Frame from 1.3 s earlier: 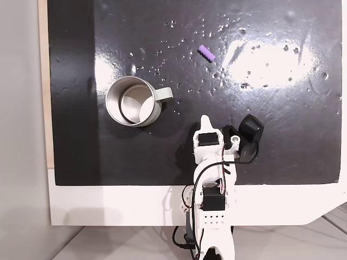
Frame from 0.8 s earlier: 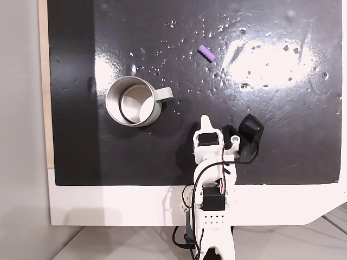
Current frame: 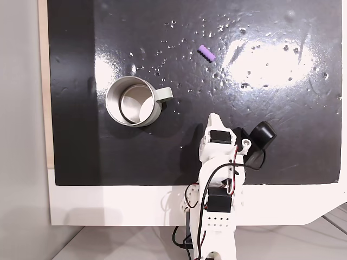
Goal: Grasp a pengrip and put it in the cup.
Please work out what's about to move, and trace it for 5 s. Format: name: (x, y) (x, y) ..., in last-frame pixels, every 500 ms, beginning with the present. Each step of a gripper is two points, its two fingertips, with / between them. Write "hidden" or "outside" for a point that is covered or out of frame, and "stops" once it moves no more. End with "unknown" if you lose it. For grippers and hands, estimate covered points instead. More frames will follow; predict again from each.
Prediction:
gripper: (217, 114)/(217, 114) (224, 105)/(224, 105) (224, 93)/(224, 93) (223, 81)/(225, 79) (214, 74)/(223, 66) (215, 66)/(225, 55) (209, 60)/(219, 50) (209, 57)/(220, 47) (208, 60)/(217, 49) (209, 59)/(210, 58) (212, 51)/(212, 50)

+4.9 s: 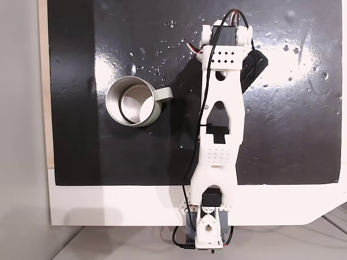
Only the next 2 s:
gripper: (211, 54)/(212, 53) (214, 41)/(215, 40) (153, 57)/(153, 56) (131, 100)/(131, 100) (133, 100)/(121, 67)

